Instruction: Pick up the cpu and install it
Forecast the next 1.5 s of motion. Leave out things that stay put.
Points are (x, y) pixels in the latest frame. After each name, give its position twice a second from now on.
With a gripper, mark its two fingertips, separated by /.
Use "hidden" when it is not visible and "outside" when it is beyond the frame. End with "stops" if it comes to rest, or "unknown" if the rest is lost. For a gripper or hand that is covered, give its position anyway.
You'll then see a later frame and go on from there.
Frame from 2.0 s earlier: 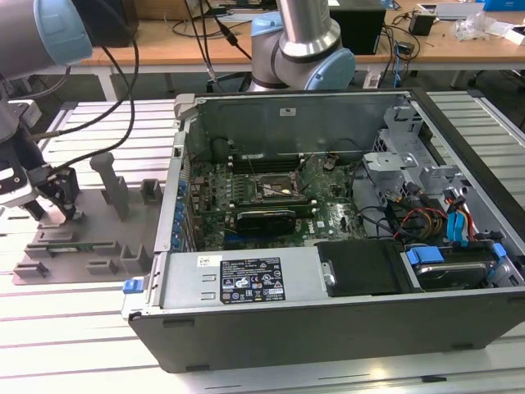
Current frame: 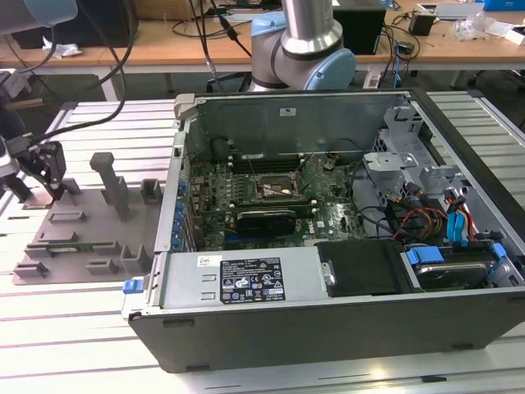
square silver CPU chip: (39, 199) (36, 196) (34, 193) (32, 190)
gripper: (57, 195)/(28, 196) (55, 192)/(26, 193) (53, 188)/(23, 190) (50, 185)/(20, 186)

